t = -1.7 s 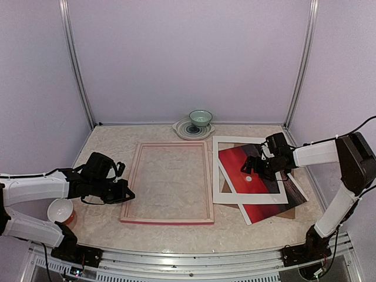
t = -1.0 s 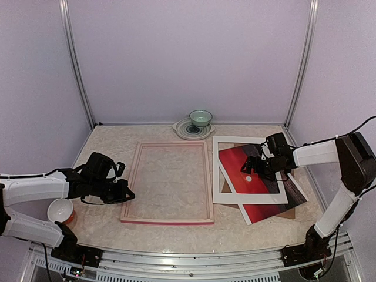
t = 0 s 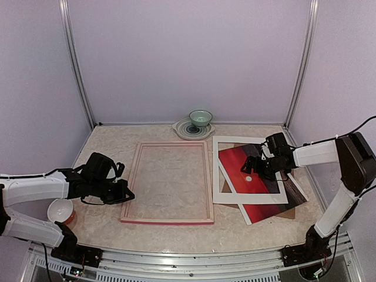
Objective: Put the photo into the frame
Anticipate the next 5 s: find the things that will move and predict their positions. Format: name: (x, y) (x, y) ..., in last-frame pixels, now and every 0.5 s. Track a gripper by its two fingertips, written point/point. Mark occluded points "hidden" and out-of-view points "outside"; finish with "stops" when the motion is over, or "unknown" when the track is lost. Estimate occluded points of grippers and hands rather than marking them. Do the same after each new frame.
robot's left gripper: (133, 196)/(133, 196) (132, 196)/(133, 196) (130, 197)/(135, 196) (128, 196)/(137, 194) (124, 192)/(138, 189) (128, 173)/(144, 171) (134, 174)/(149, 173) (132, 173)/(148, 172) (131, 174)/(147, 173) (133, 175)/(148, 174) (137, 176)/(152, 174)

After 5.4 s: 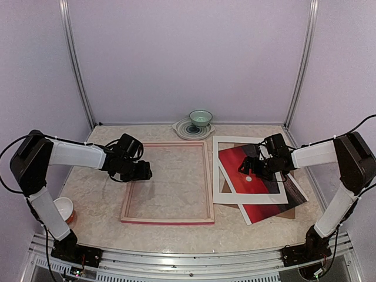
robot's left gripper: (137, 177)/(152, 175) (138, 185)/(153, 184) (135, 183)/(152, 182) (134, 192)/(152, 192) (129, 205)/(148, 206) (129, 205)/(148, 207) (130, 210)/(147, 212) (132, 210)/(150, 211) (133, 177)/(151, 175) (141, 140)/(157, 137) (144, 145)/(159, 144)

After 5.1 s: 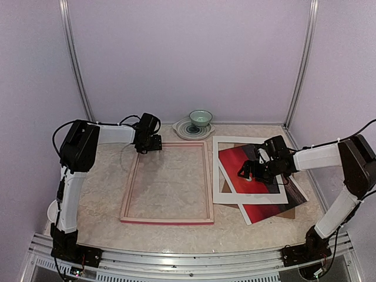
robot's left gripper: (145, 147)/(159, 146) (146, 146)/(160, 144) (156, 127)/(176, 124) (195, 151)/(216, 153) (219, 175)/(238, 180) (223, 170)/(243, 173) (224, 179)/(243, 182) (227, 185)/(245, 188) (233, 189)/(251, 193) (235, 193)/(253, 198) (239, 195)/(256, 199)
robot's right gripper: (238, 174)/(255, 179) (238, 174)/(255, 179) (240, 174)/(258, 179) (259, 164)/(275, 172) (268, 169)/(285, 179) (270, 172)/(286, 183) (266, 165)/(282, 176) (269, 168)/(285, 179) (271, 175)/(287, 186) (276, 175)/(293, 186) (273, 175)/(289, 186)

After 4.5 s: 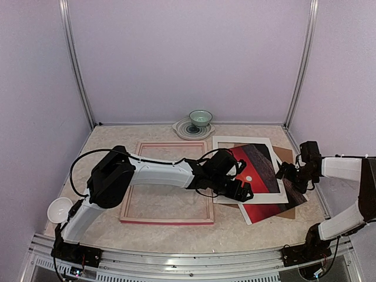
white mat board: (246, 169) (245, 168) (245, 167) (245, 166) stops
robot's right gripper: (276, 176)/(293, 187) (273, 175)/(289, 186) (271, 172)/(286, 184) (272, 166)/(286, 178) (274, 161)/(284, 176) (274, 155)/(279, 171) (275, 151)/(277, 168) (277, 145)/(277, 163) (276, 151)/(280, 169) (277, 164)/(283, 175) (279, 169)/(281, 173)

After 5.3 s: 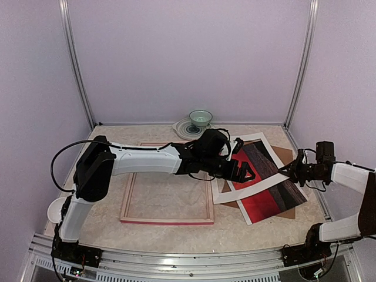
white mat board: (243, 163) (243, 159) (244, 151) (245, 144) (237, 143) (224, 153) (211, 163) (204, 169) (201, 171) (197, 172) (191, 172)
robot's left gripper: (236, 175)/(254, 177) (195, 160)/(214, 160) (163, 168)/(182, 166) (132, 170)/(150, 165) (122, 177)/(141, 170) (121, 179)/(139, 171) (119, 179)/(137, 170) (123, 184)/(139, 176) (133, 186)/(149, 178) stops
robot's right gripper: (279, 170)/(280, 172) (280, 161)/(280, 161) (281, 150)/(281, 150) (285, 136)/(285, 136) (271, 129)/(271, 129) (262, 116)/(262, 116) (250, 158)/(250, 158) (243, 174)/(243, 174) (238, 176)/(238, 176) (232, 180)/(232, 180) (224, 182)/(226, 184)

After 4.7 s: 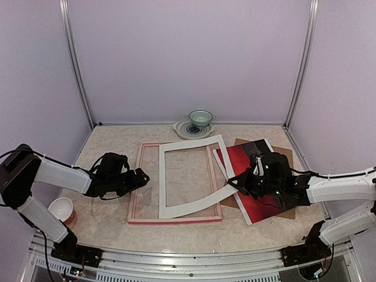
white mat board: (194, 172) (188, 172) (182, 172) (177, 173) (174, 175) (173, 175) (174, 178) stops
robot's left gripper: (133, 186)/(149, 178) (133, 186)/(149, 178) (133, 186)/(149, 178) (132, 185)/(148, 177) (132, 185)/(147, 176) (131, 184)/(146, 176) (125, 180)/(141, 171) (118, 173)/(135, 164) (132, 176)/(151, 171) (150, 198)/(169, 198) (154, 208)/(173, 209)
robot's right gripper: (229, 182)/(229, 182) (220, 181)/(223, 184) (209, 177)/(216, 183) (202, 181)/(211, 188) (192, 184)/(203, 191) (188, 186)/(204, 193) (195, 196)/(217, 199) (203, 190)/(225, 186) (190, 193)/(207, 189) (185, 208)/(200, 206) (186, 213)/(200, 210)

